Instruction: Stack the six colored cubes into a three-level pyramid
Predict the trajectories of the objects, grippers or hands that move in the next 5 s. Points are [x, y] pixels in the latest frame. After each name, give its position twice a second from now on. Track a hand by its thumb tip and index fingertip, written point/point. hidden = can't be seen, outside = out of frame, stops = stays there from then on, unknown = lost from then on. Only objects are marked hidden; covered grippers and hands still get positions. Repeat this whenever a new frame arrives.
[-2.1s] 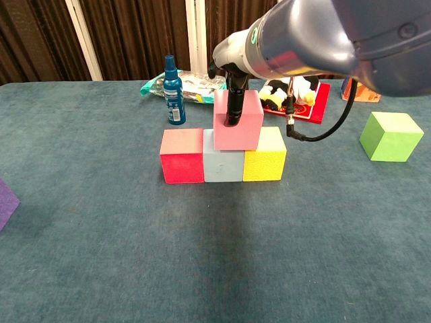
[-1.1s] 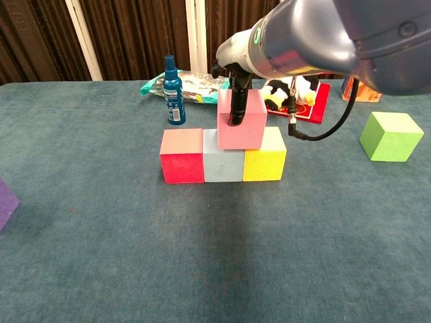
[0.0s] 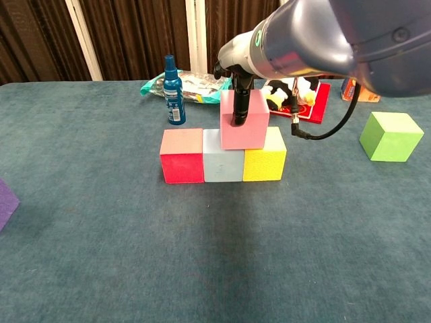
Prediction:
right robot hand: [238, 124]/[237, 93] [240, 124]/[239, 92] [242, 126]/[240, 94] [244, 127]/[242, 94] [244, 129]/[242, 96] [243, 130]/[238, 94] [247, 128]/[232, 82] [255, 119]/[227, 61] [370, 112]/[349, 45] outside outside

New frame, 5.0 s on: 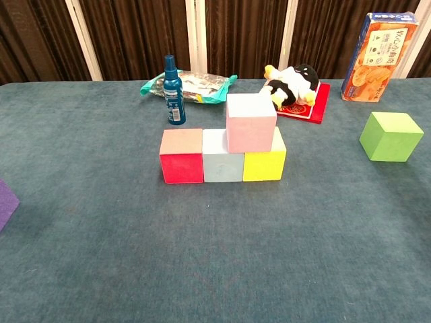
purple cube: [1, 205] [1, 205] [1, 205] [2, 203] [4, 183] [26, 134] [83, 102] [137, 98] [155, 109] [173, 111] [184, 117]
left robot hand: outside outside outside outside outside outside [63, 103]/[83, 70] [121, 97]/[137, 66] [144, 107]/[154, 79] [165, 110]/[171, 82] [178, 116]/[182, 88]
right robot hand: outside outside outside [430, 111]/[423, 39] [430, 111]/[422, 38] [430, 110]/[422, 36] [430, 110]/[421, 37] [426, 114]/[415, 45] stops

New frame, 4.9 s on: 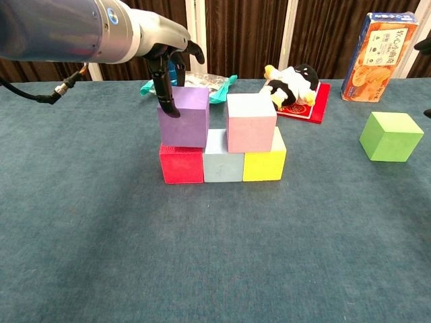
purple cube: [184, 116] [189, 120] [194, 122] [197, 121] [198, 121] [203, 124] stops
left robot hand: [177, 115]/[181, 87] [183, 119]/[185, 92] [189, 121]/[190, 93] [192, 121]/[193, 93] [194, 121]/[194, 93] [198, 124]/[198, 96] [199, 123]/[198, 96] [201, 124]/[200, 96] [203, 123]/[202, 95] [204, 124]/[203, 96] [202, 128]/[204, 94]
right robot hand: [424, 112]/[415, 47] [423, 116]/[413, 50] [422, 117]/[411, 52] [422, 119]/[410, 54] [421, 119]/[410, 55] stops

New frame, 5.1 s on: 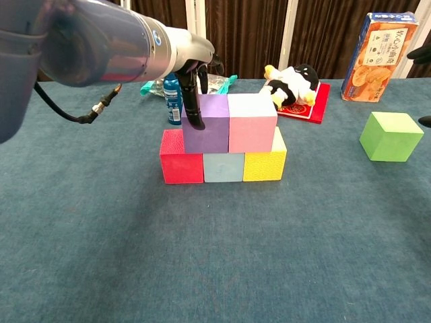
green cube: [391, 137] [391, 137] [391, 137] [391, 137] [391, 137] [391, 137] [391, 137] [391, 136] [392, 120] [395, 78] [376, 38]
left robot hand: [202, 129]/[205, 93] [199, 114]/[204, 71] [116, 74]/[127, 22] outside outside outside outside outside outside outside outside
right robot hand: [419, 120]/[407, 56] [421, 122]/[409, 59] [421, 128]/[408, 64] [416, 134]/[401, 68] [373, 134]/[354, 74] [377, 139]/[358, 91] [392, 145]/[373, 103] [388, 137]/[374, 103] [388, 118]/[383, 96] [396, 75]/[388, 49] [378, 27]/[369, 8]

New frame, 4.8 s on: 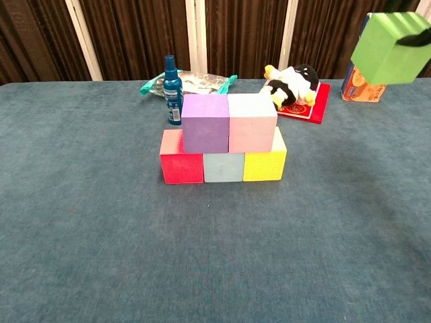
green cube: [393, 48] [351, 24] [275, 40] [254, 51] [247, 65] [238, 74] [237, 77] [241, 78] [242, 80] [241, 80] [237, 79]
right robot hand: [397, 42]/[387, 13] [349, 5]/[342, 0] [261, 24]/[277, 0] [234, 37]/[259, 16] [226, 49]/[256, 32] [218, 59]/[248, 42] [220, 63]/[246, 46] [225, 65]/[250, 48] [226, 68]/[251, 50] [225, 68]/[250, 50] [220, 67]/[245, 48]

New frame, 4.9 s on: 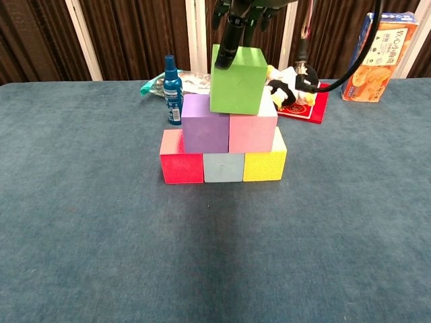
green cube: [238, 79] [235, 79] [234, 80] [233, 82] [230, 82] [227, 82] [223, 82] [223, 82] [222, 79] [223, 75] [233, 73]
right robot hand: [221, 67]/[246, 48] [218, 68]/[243, 48] [216, 69]/[242, 50] [215, 71]/[240, 51] [212, 71]/[237, 51] [208, 72]/[234, 51] [204, 73]/[230, 51] [204, 73]/[229, 50] [203, 70]/[229, 48] [204, 66]/[230, 44] [215, 64]/[239, 41]

